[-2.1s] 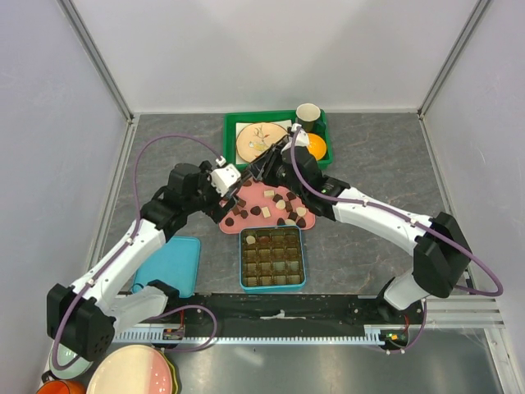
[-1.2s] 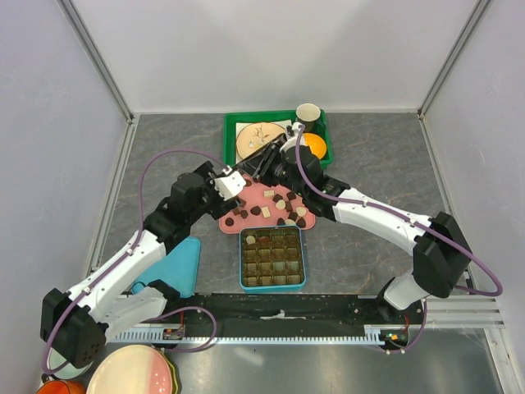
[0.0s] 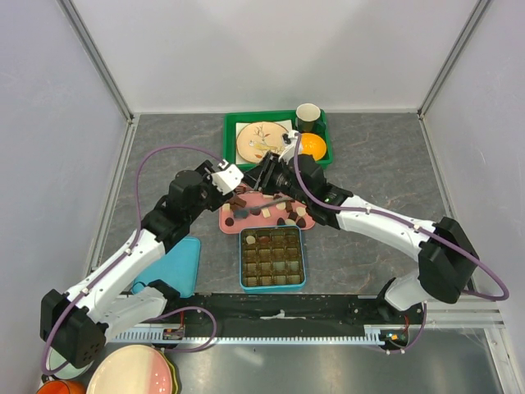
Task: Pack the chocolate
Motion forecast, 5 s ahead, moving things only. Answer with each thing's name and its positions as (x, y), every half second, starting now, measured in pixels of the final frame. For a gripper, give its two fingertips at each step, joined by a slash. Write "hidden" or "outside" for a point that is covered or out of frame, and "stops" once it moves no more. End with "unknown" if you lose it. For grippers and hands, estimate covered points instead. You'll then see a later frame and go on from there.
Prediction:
metal tongs: (264, 204) (270, 205) (274, 205) (274, 205) (274, 205) (275, 198) (278, 175) (283, 137) (285, 124) (289, 133) (294, 142)
robot's left gripper: (208, 171)/(224, 187) (215, 178)/(230, 203) (241, 201)/(245, 222) (236, 209)/(239, 222) (237, 215)/(238, 225) (238, 222)/(238, 222) (243, 199)/(243, 199) (245, 170)/(245, 170) (249, 170)/(249, 170) (256, 183)/(256, 183) (257, 184)/(257, 184)
robot's right gripper: (240, 176)/(246, 177) (282, 177)/(290, 177) (299, 177)/(307, 178) (300, 180)/(309, 181) (299, 180)/(308, 180) (300, 177)/(309, 178) (296, 176)/(314, 174) (291, 189)/(303, 172) (307, 163)/(311, 141) (309, 134)/(305, 123) (305, 146)/(299, 129)

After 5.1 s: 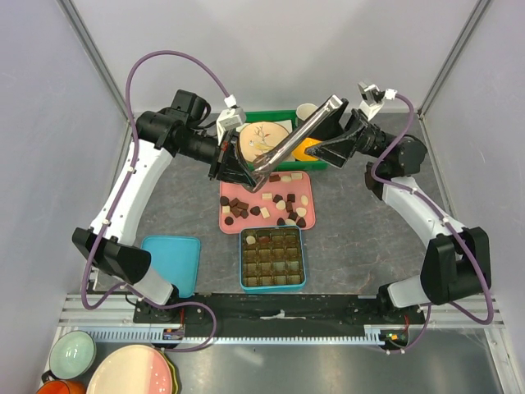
metal tongs: (294, 144) (296, 149) (296, 157) (292, 161) (291, 163) (292, 163) (294, 164) (293, 163) (287, 167) (280, 170) (271, 168)
robot's left gripper: (257, 184)/(257, 184) (260, 188)/(260, 188) (259, 197)/(259, 197) (254, 205)/(254, 205) (254, 205)/(254, 205) (255, 203)/(255, 203) (253, 192)/(255, 211) (228, 169)/(242, 196) (195, 169)/(215, 184) (197, 171)/(212, 180) (193, 176)/(209, 184)
robot's right gripper: (306, 148)/(299, 130) (297, 160)/(290, 136) (284, 159)/(285, 137) (279, 155)/(284, 136) (279, 171)/(279, 153) (279, 167)/(278, 160) (280, 165)/(280, 161) (288, 156)/(290, 152) (276, 164)/(279, 161) (272, 165)/(275, 163) (262, 164)/(266, 161)

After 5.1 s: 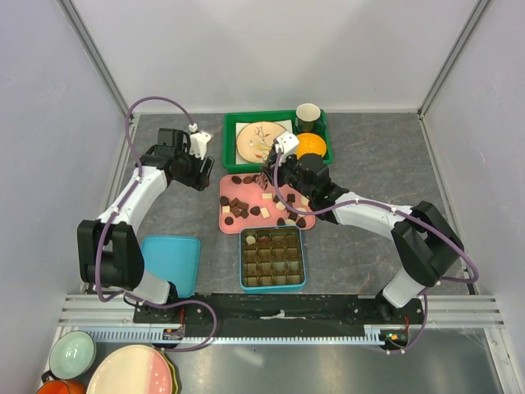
metal tongs: (270, 167) (270, 172) (269, 176) (270, 178) (272, 176) (276, 177) (284, 197) (286, 208) (287, 204) (283, 175) (280, 173)
white square chocolate: (267, 196) (267, 196) (267, 196) (268, 195) (269, 193) (270, 196) (273, 217) (278, 234) (276, 238) stops
robot's left gripper: (192, 176)/(209, 184) (191, 176)/(208, 184) (191, 176)/(208, 184) (191, 176)/(208, 185) (190, 176)/(208, 185) (190, 187)/(208, 196) (191, 190)/(208, 199) (188, 188)/(206, 198) stops
robot's right gripper: (261, 166)/(266, 162) (262, 171)/(268, 165) (262, 173)/(272, 166) (262, 177)/(272, 169) (265, 175)/(269, 171) (267, 165)/(272, 162) (276, 198)/(280, 194) (275, 208)/(280, 202) (278, 204)/(282, 198) (277, 170)/(280, 167) (273, 171)/(283, 165)

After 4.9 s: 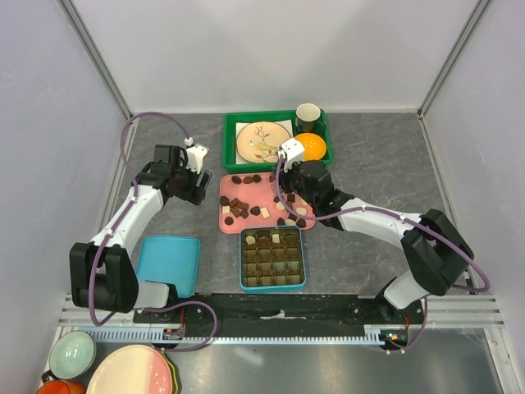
metal tongs: (280, 172) (280, 173) (279, 176) (283, 178) (285, 170) (301, 192) (301, 209) (299, 199) (294, 182) (287, 174) (280, 165)
dark square chocolate: (277, 198) (277, 198) (277, 198) (280, 196) (280, 187) (292, 208) (293, 230) (291, 237) stops
robot's right gripper: (273, 172)/(283, 166) (273, 171)/(284, 165) (272, 175)/(283, 169) (276, 176)/(283, 172) (278, 165)/(284, 161) (294, 188)/(299, 184) (289, 205)/(296, 198) (289, 205)/(296, 199) (276, 173)/(282, 168) (273, 163)/(279, 159) (270, 162)/(280, 156)

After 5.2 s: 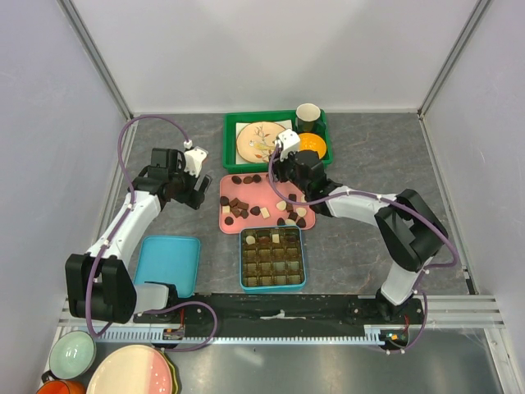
metal tongs: (277, 163) (273, 160) (276, 164) (265, 203) (258, 222) (255, 226) (255, 223) (247, 187) (246, 184) stops
reddish-brown rectangular chocolate: (274, 178) (273, 178) (273, 182) (258, 221) (250, 242) (248, 248) (247, 253) stops
robot's right gripper: (269, 162)/(280, 156) (267, 159)/(275, 154) (269, 162)/(276, 158) (257, 197)/(263, 190) (247, 228)/(252, 219) (245, 230)/(252, 220) (245, 223)/(250, 216) (237, 184)/(240, 180) (241, 182)/(246, 177) stops

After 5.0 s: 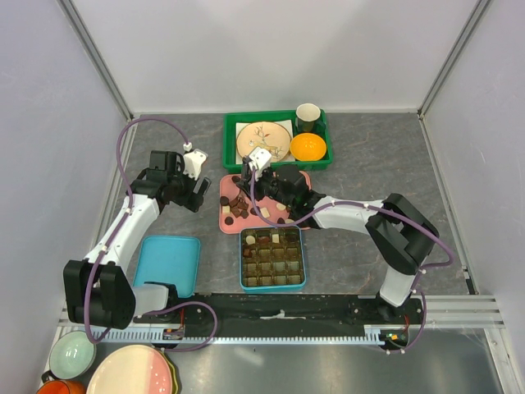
metal tongs: (244, 182) (244, 181) (245, 182) (247, 185) (253, 183) (265, 189) (268, 217) (267, 224) (257, 212) (245, 196) (240, 191)
brown rectangular chocolate: (243, 205) (243, 205) (243, 205) (245, 204) (250, 199) (258, 208) (262, 237) (263, 248) stops
robot's right gripper: (237, 183)/(244, 175) (236, 181)/(243, 172) (237, 184)/(243, 176) (238, 186)/(244, 178) (247, 181)/(251, 176) (258, 175)/(263, 169) (259, 222)/(262, 215) (256, 228)/(261, 218) (255, 214)/(257, 210) (231, 196)/(234, 193) (230, 178)/(233, 175)

